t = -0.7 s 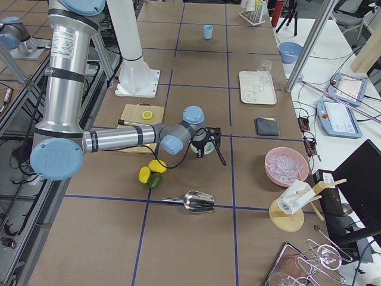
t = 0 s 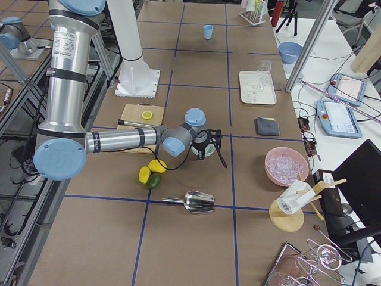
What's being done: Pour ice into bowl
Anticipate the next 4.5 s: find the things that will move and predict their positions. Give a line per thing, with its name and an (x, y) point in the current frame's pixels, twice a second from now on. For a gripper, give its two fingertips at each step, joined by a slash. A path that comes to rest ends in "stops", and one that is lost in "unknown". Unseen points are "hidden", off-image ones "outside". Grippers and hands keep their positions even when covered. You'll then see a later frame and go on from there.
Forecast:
robot's left gripper: outside/(227, 1) outside/(227, 1) outside/(225, 1) outside/(217, 3) outside/(212, 3) outside/(211, 4) outside/(214, 3) outside/(217, 1) stops
robot's right gripper: (203, 155)/(203, 156) (203, 151)/(203, 159) (210, 155)/(209, 173) (214, 170)/(215, 191) (209, 174)/(210, 195) (210, 173)/(211, 194) (211, 170)/(213, 191) (213, 169)/(216, 189) (215, 169)/(218, 189) (215, 167)/(219, 188)

